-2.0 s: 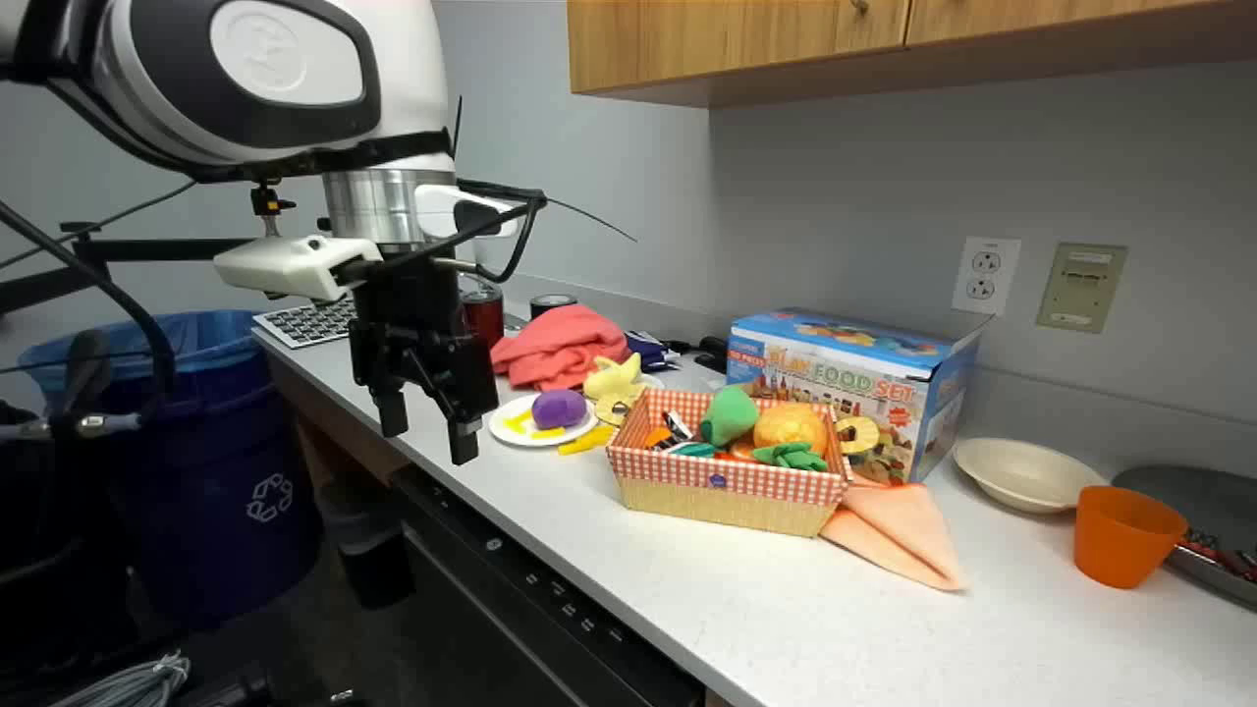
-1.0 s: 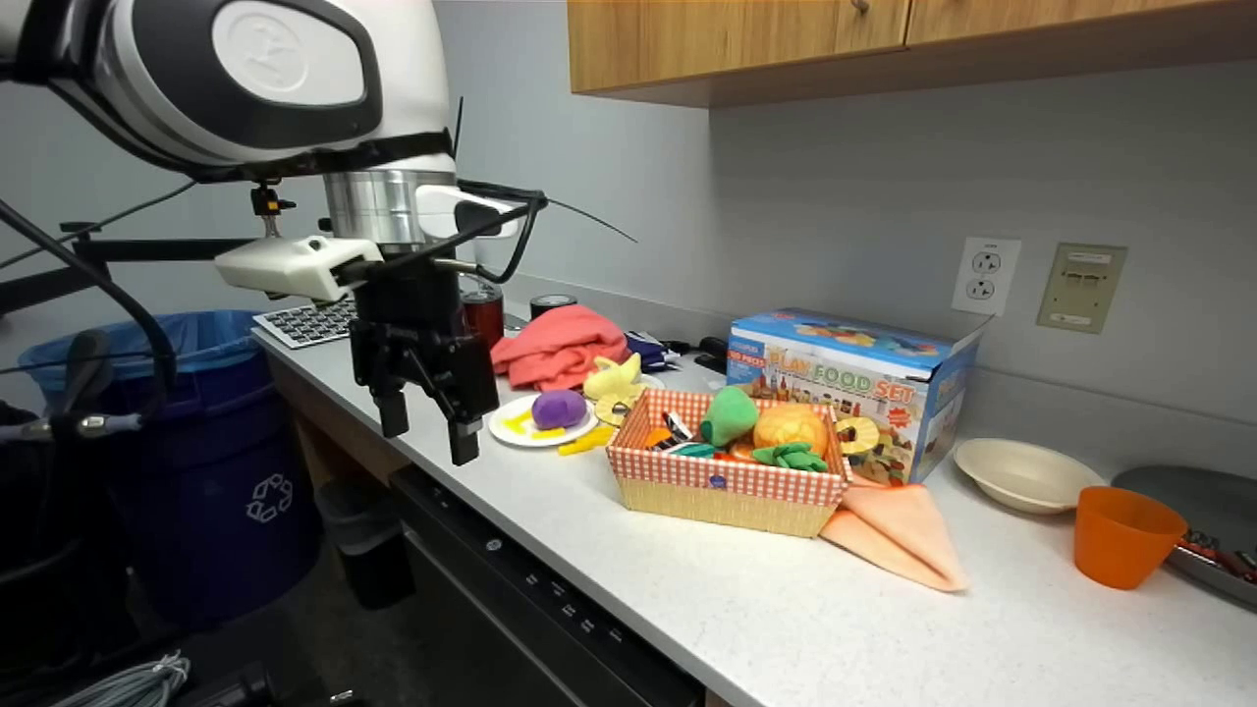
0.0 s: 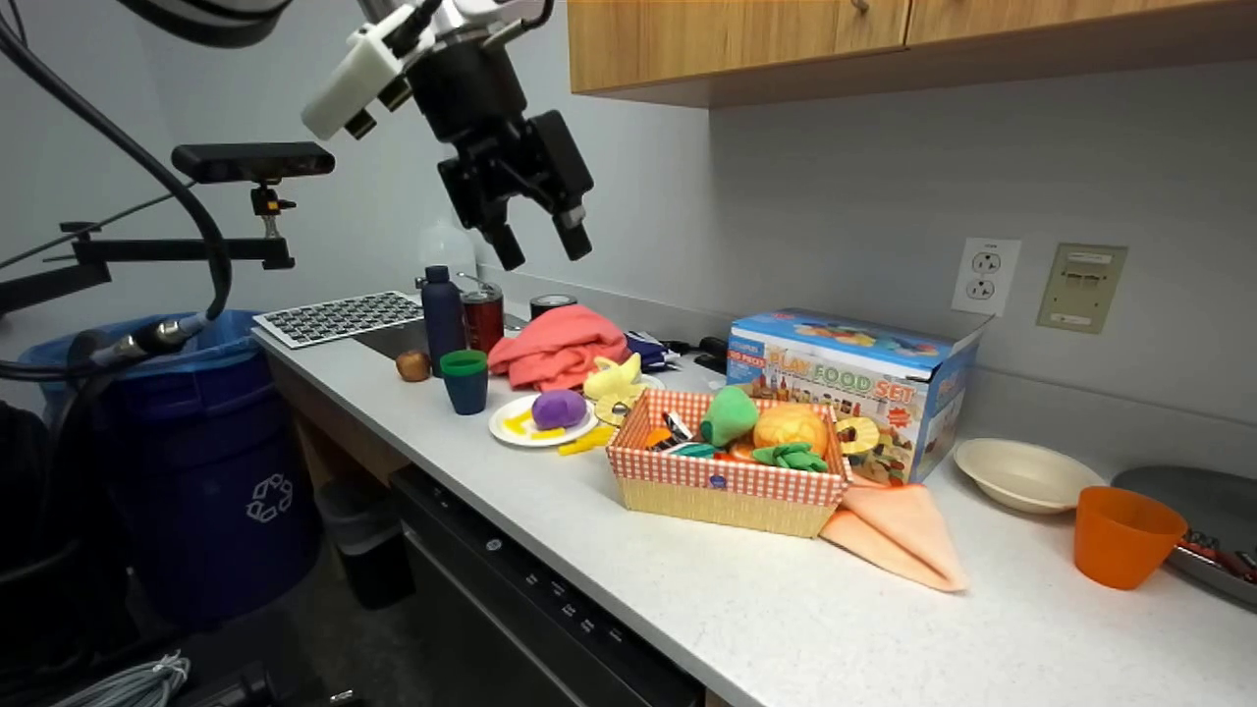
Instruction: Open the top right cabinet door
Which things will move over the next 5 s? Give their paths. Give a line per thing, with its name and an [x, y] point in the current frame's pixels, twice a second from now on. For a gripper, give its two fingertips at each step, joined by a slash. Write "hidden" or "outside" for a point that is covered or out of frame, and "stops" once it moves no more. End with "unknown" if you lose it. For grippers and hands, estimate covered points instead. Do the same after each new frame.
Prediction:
black robot gripper: [513, 265]/[579, 253] [542, 242]/[604, 221] [612, 148]/[678, 106] outside outside outside outside outside outside outside outside

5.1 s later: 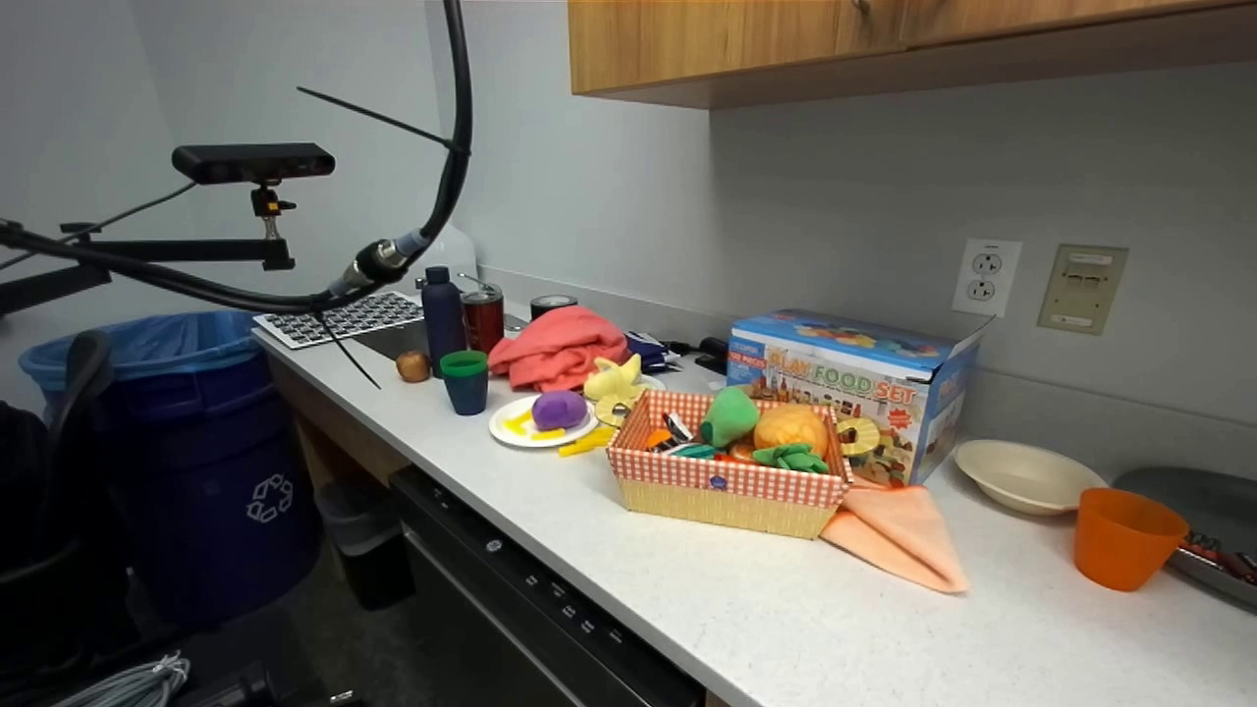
wooden cabinet door: [1023, 16] [998, 9] [974, 4] hidden hidden hidden hidden hidden hidden hidden hidden

